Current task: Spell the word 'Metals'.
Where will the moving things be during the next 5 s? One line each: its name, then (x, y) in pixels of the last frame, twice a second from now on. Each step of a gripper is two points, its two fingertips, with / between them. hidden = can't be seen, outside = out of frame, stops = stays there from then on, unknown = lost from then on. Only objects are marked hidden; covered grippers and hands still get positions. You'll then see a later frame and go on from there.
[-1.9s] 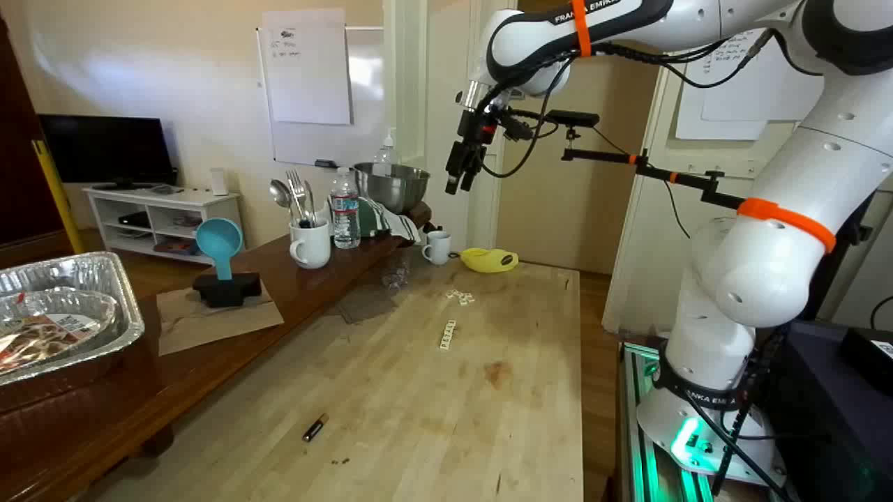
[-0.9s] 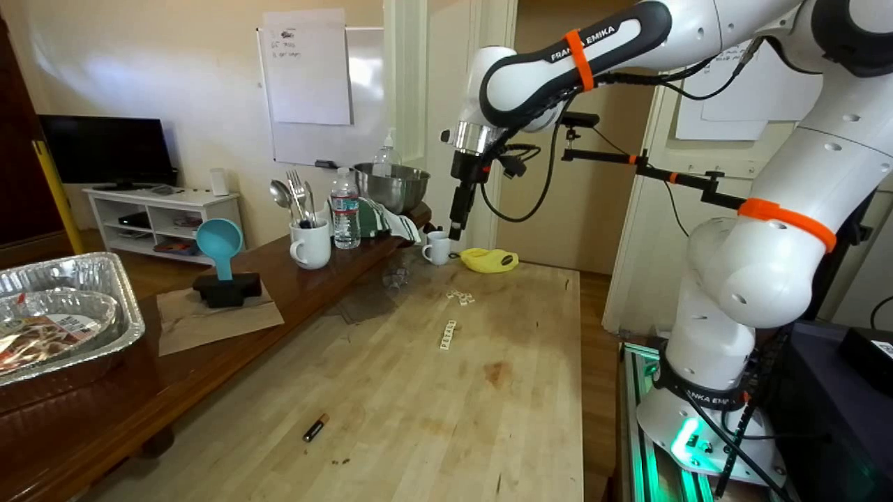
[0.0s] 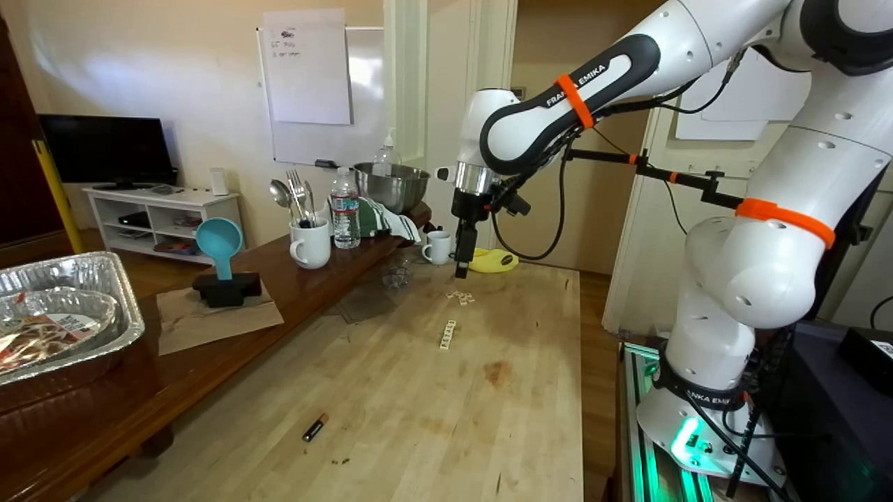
cream letter tile: (444, 346) (444, 346) (444, 346) (444, 346) (444, 346) (441, 346) (437, 346) (428, 343) (421, 333) (430, 318) (443, 308)
gripper: (459, 262)/(461, 277) (464, 293)/(464, 311) (457, 319)/(456, 328) (452, 336)/(452, 336) (449, 342)/(449, 342) (444, 343)/(444, 343) (441, 345)/(441, 345) (428, 341)/(428, 341) (420, 331)/(419, 332) (432, 314)/(432, 314) (445, 305)/(445, 305)

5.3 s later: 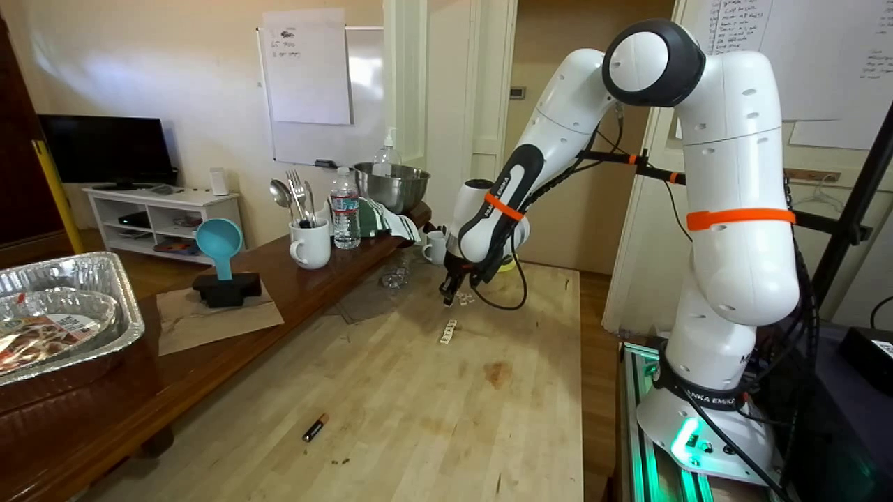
gripper: (448, 303)/(448, 303) (444, 292)/(444, 292) (446, 282)/(446, 282) (452, 278)/(452, 278) (453, 278)/(453, 278) (453, 278)/(453, 278) (455, 279)/(455, 279) (455, 283)/(455, 283) (458, 287)/(458, 287) stops

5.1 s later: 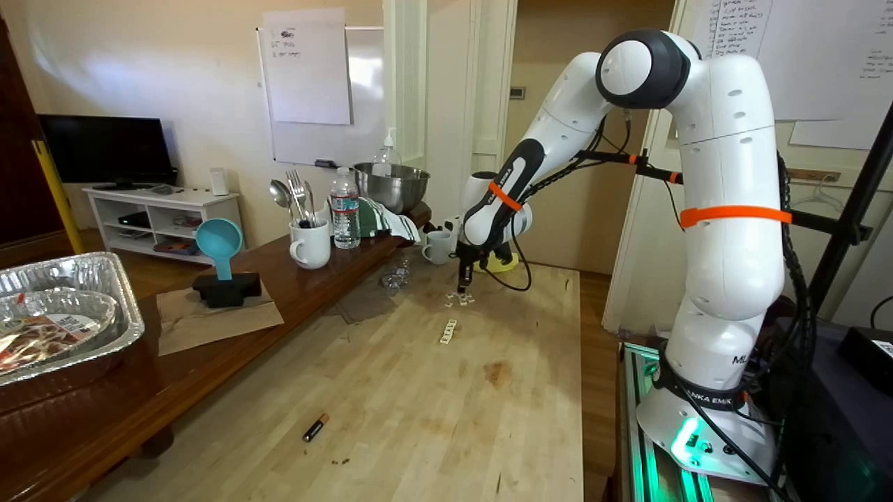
cream letter tile: (462, 298) (462, 298) (462, 298) (462, 298) (462, 298) (457, 299) (449, 300) (442, 299) (437, 303) (435, 309) (432, 314)
gripper: (461, 291)/(461, 291) (461, 292)/(461, 293) (461, 294)/(461, 294) (461, 294)/(461, 294) (463, 296)/(463, 296) (459, 296)/(459, 296) (450, 295)/(450, 295) (444, 295)/(444, 295) (439, 299)/(439, 299) (439, 305)/(438, 305) (435, 310)/(434, 310)

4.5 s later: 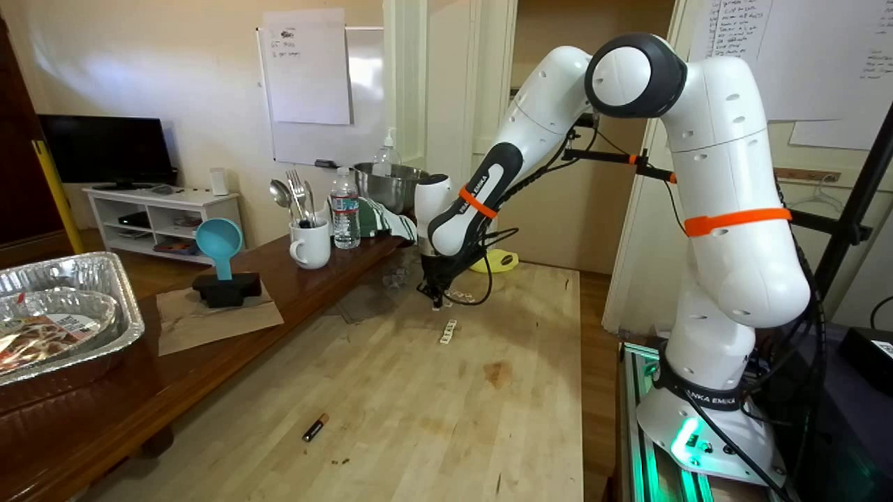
cream letter tile: (435, 310) (431, 315) (434, 326) (431, 332) stops
gripper: (439, 305)/(438, 305) (434, 310)/(434, 310) (437, 322)/(437, 322) (435, 328)/(434, 328) (430, 324)/(430, 324) (421, 318)/(421, 318) (423, 326)/(423, 326) (426, 327)/(425, 328) (424, 327)/(424, 328) (428, 327)/(428, 328) (432, 328)/(432, 328)

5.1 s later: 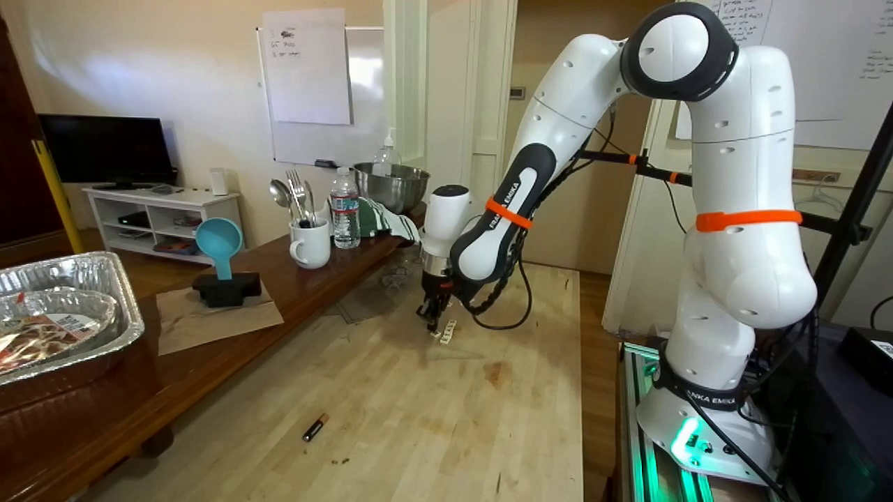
gripper: (432, 328)/(432, 329) (431, 334)/(431, 334) (431, 339)/(431, 339) (432, 339)/(432, 339) (431, 339)/(431, 339) (428, 340)/(428, 340) (425, 344)/(425, 344) (424, 347)/(424, 348) (424, 348)/(423, 348) (425, 344)/(425, 344) (430, 343)/(429, 343)

